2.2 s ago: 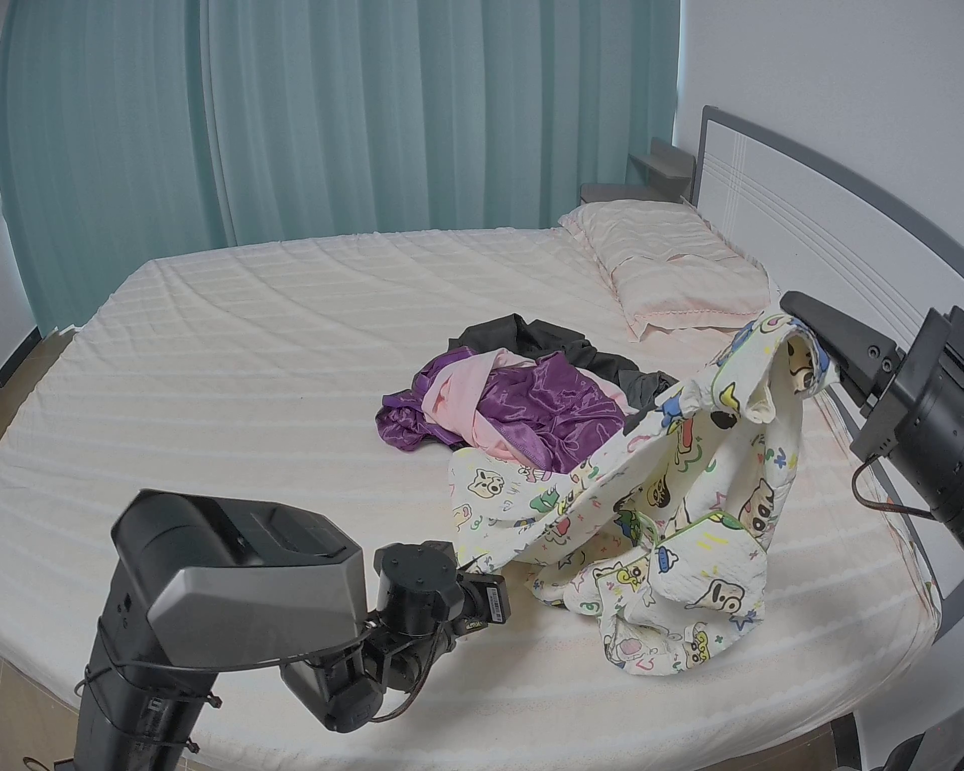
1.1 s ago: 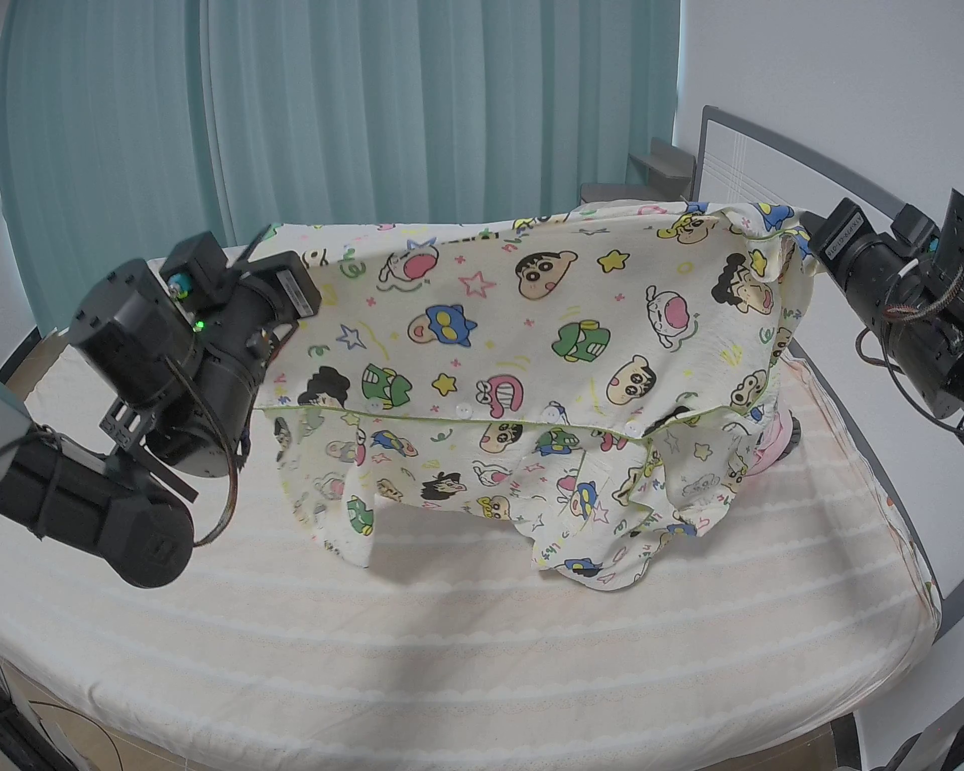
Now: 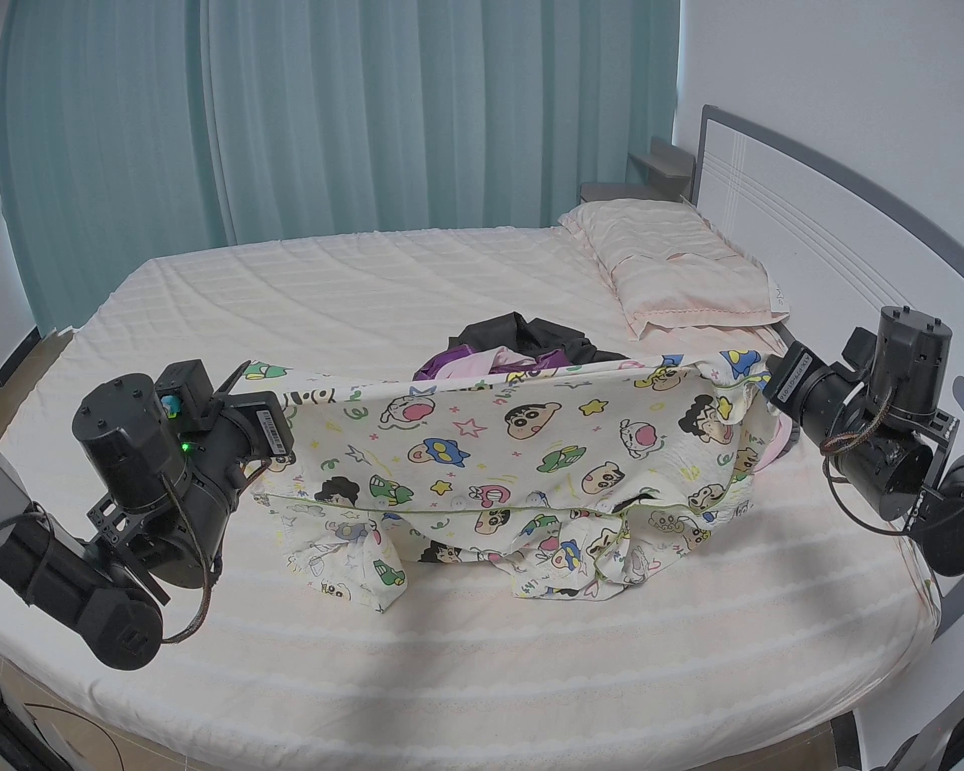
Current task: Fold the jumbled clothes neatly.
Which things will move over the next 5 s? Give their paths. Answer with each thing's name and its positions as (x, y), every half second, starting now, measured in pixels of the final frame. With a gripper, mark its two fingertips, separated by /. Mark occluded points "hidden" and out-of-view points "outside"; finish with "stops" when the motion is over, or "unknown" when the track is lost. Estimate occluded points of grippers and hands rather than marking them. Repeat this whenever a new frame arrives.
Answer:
white cartoon-print pajama shirt: (512, 468) (512, 463) (511, 456) (514, 452) (518, 448) (521, 444) (522, 443) (522, 441) (527, 436) (523, 438) (520, 422)
robot's left gripper: (246, 370)/(250, 370) (244, 382)/(248, 381) (237, 371)/(240, 370) (223, 354)/(227, 353) (209, 345)/(213, 344) (208, 343)/(212, 342) (209, 347)/(213, 346) (212, 347)/(216, 346) (205, 350)/(209, 349) (174, 322)/(178, 321) (121, 279)/(125, 277)
robot's right gripper: (777, 361)/(780, 364) (777, 365)/(780, 368) (775, 358)/(778, 361) (777, 330)/(780, 333) (774, 314)/(777, 317) (775, 314)/(778, 318) (778, 319)/(781, 323) (781, 331)/(785, 334) (800, 328)/(803, 331) (854, 303)/(857, 306) (920, 251)/(921, 255)

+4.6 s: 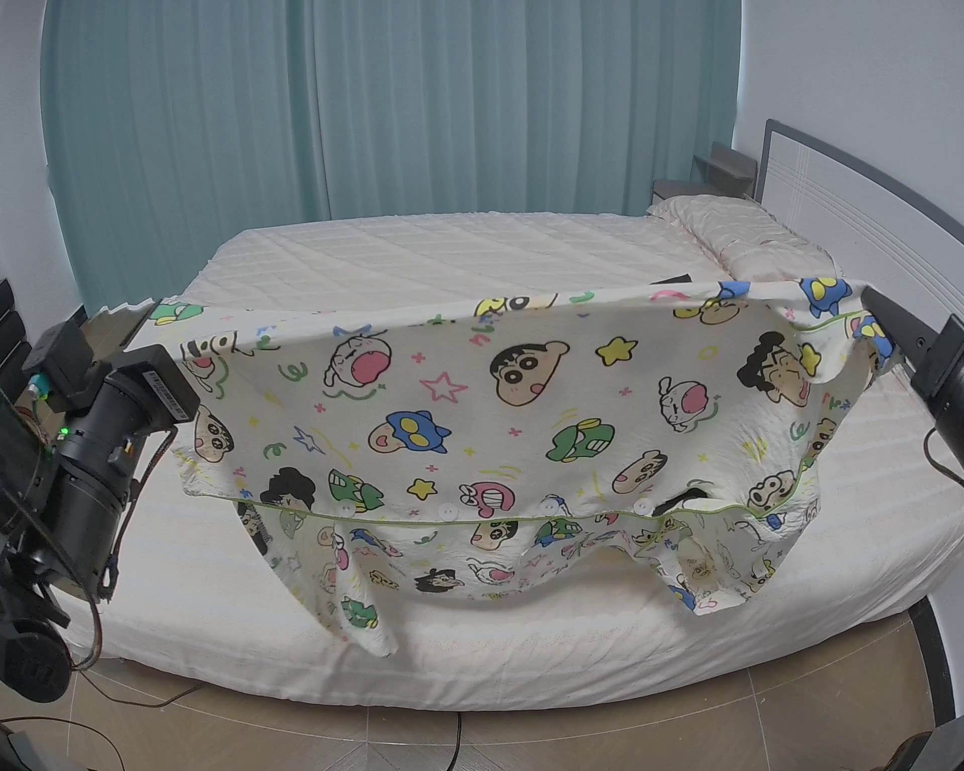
white cartoon-print pajama shirt: (521, 440) (520, 417) (521, 388) (521, 403) (524, 449) (527, 477) (526, 514) (524, 551) (519, 554) stops
robot's left gripper: (159, 310)/(163, 309) (119, 275)/(123, 274) (107, 235)/(111, 233) (126, 270)/(130, 268) (187, 304)/(192, 303) (254, 320)/(259, 319) (301, 370)/(304, 369) (302, 396)/(332, 392) (255, 386)/(316, 376) stops
robot's right gripper: (872, 293)/(874, 296) (922, 245)/(923, 249) (936, 195)/(937, 200) (929, 196)/(931, 200) (853, 234)/(856, 237) (791, 290)/(794, 292) (742, 350)/(745, 352) (681, 363)/(723, 387) (677, 383)/(720, 418) (691, 422)/(735, 456) (712, 451)/(753, 484)

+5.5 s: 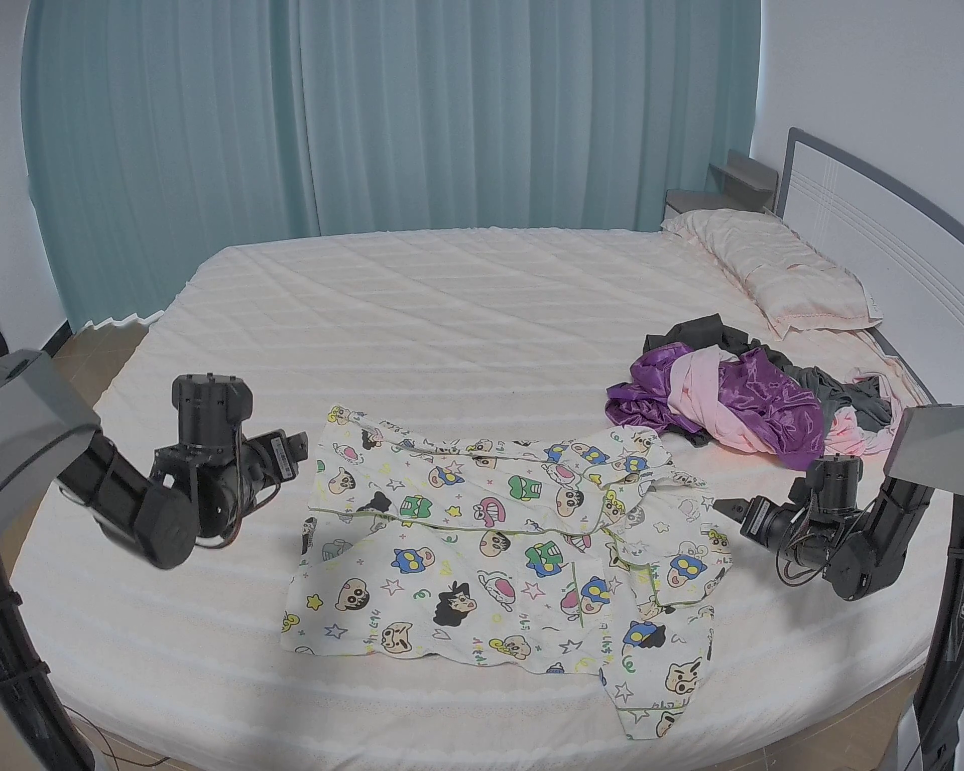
white cartoon-print pajama shirt: (517, 557) (517, 557) (518, 557) (533, 557) (550, 556) (551, 549) (552, 542) stops
robot's left gripper: (232, 459)/(300, 439) (230, 490)/(303, 468) (230, 493)/(303, 472) (230, 529)/(304, 514) (250, 570)/(322, 555) (280, 602)/(356, 589) (293, 634)/(366, 616) (301, 615)/(370, 592) (288, 612)/(351, 588) (315, 597)/(319, 595) (300, 594)/(303, 593)
robot's right gripper: (717, 504)/(758, 529) (690, 524)/(734, 542) (718, 534)/(720, 535) (759, 527)/(761, 528) (770, 512)/(789, 521) (760, 519)/(804, 546) (738, 562)/(783, 590) (723, 582)/(769, 607) (722, 583)/(769, 608) (690, 611)/(742, 629) (668, 609)/(718, 624)

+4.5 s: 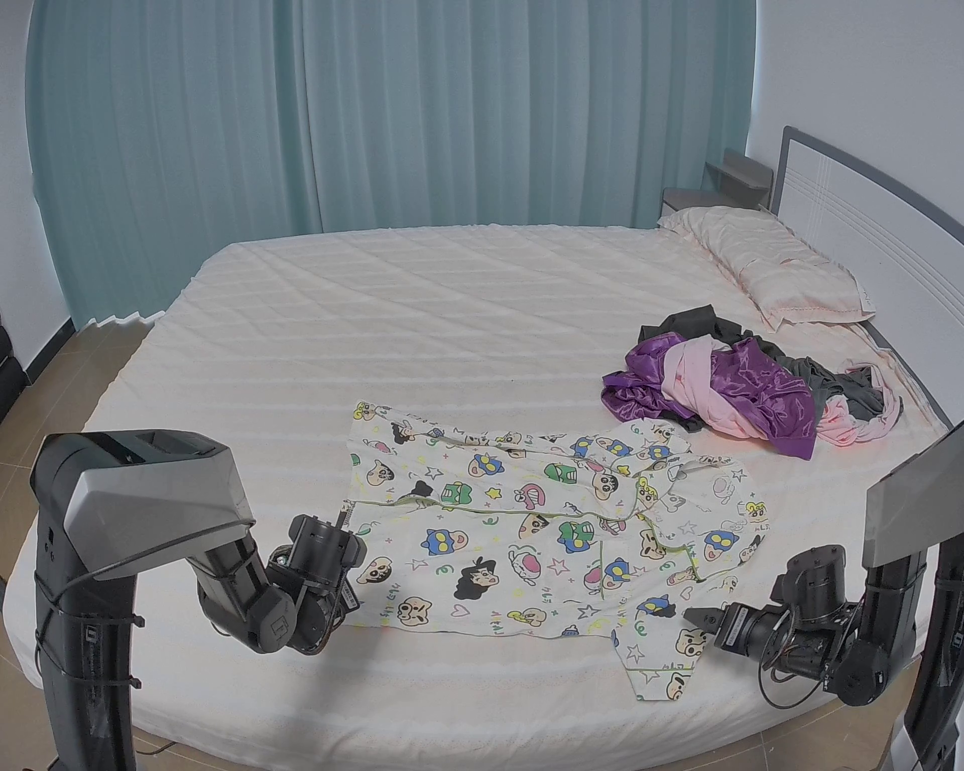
white cartoon-print pajama shirt: (553, 538) (549, 538) (544, 539) (531, 543) (527, 547) (527, 547) (527, 547) (527, 547) (527, 547) (527, 548) (525, 555)
robot's left gripper: (315, 597)/(319, 595) (300, 594)/(303, 593) (290, 597)/(293, 596) (266, 606)/(269, 605) (263, 616)/(267, 615) (267, 611)/(270, 610) (267, 611)/(271, 610) (267, 611)/(270, 610) (266, 614)/(269, 613) (265, 614)/(268, 613) (260, 621)/(263, 620)
robot's right gripper: (690, 611)/(742, 629) (668, 609)/(718, 624) (710, 598)/(712, 598) (729, 591)/(731, 592) (699, 621)/(755, 620) (704, 645)/(764, 632) (710, 656)/(770, 638) (695, 662)/(755, 640) (663, 663)/(722, 639) (691, 659)/(694, 658) (721, 667)/(723, 666)

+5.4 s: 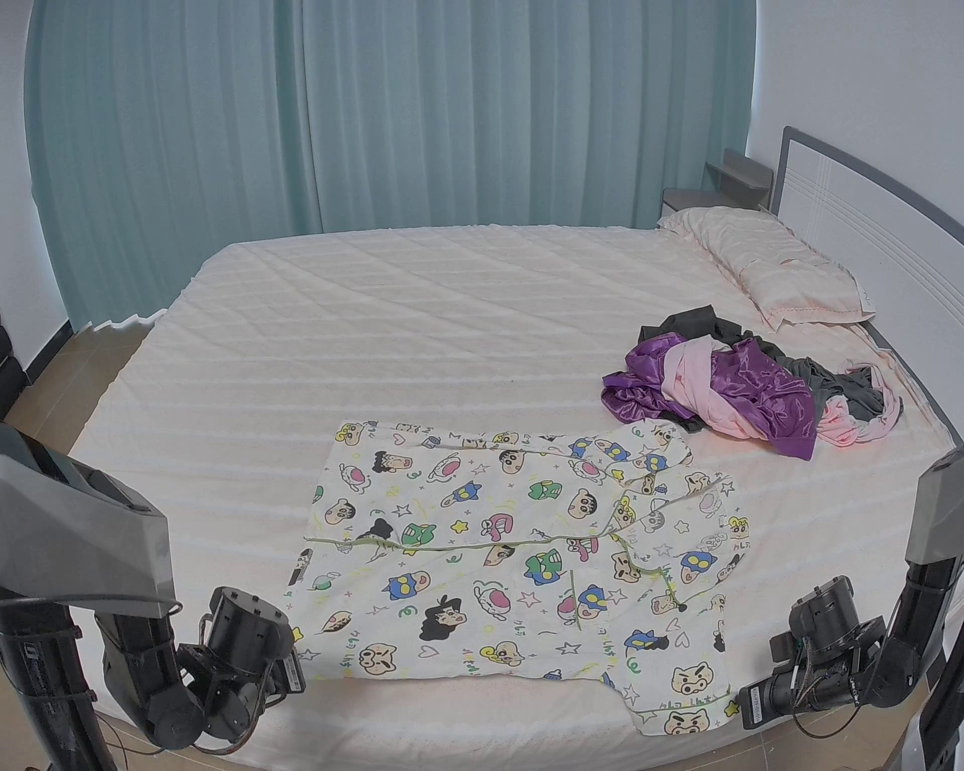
white cartoon-print pajama shirt: (523, 562) (522, 579) (524, 584) stops
robot's left gripper: (263, 650)/(267, 650) (266, 685)/(269, 686) (268, 693)/(275, 693) (229, 664)/(306, 667) (272, 588)/(342, 586) (282, 621)/(345, 643) (289, 627)/(351, 650) (308, 634)/(326, 640) (323, 631)/(326, 632) (381, 667)/(384, 669) (386, 682)/(409, 697)
robot's right gripper: (740, 698)/(742, 697) (748, 724)/(751, 723) (749, 735)/(751, 734) (718, 739)/(781, 710) (719, 705)/(781, 689) (717, 723)/(775, 707) (718, 721)/(776, 705) (716, 724)/(773, 706) (716, 727)/(773, 709) stops

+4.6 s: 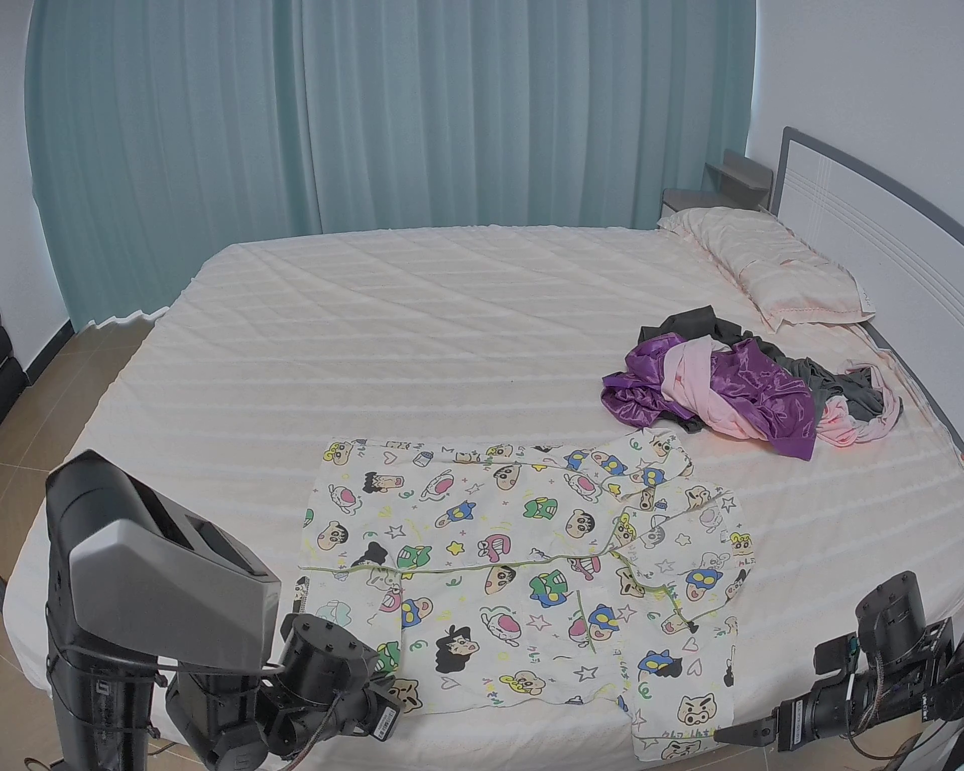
robot's left gripper: (386, 674)/(389, 676) (377, 675)/(427, 707) (394, 685)/(471, 720) (334, 664)/(411, 657) (338, 667)/(405, 641) (330, 669)/(396, 642) (356, 654)/(360, 652) (341, 648)/(344, 647) (318, 626)/(322, 626) (292, 636)/(358, 634) (311, 639)/(371, 628)

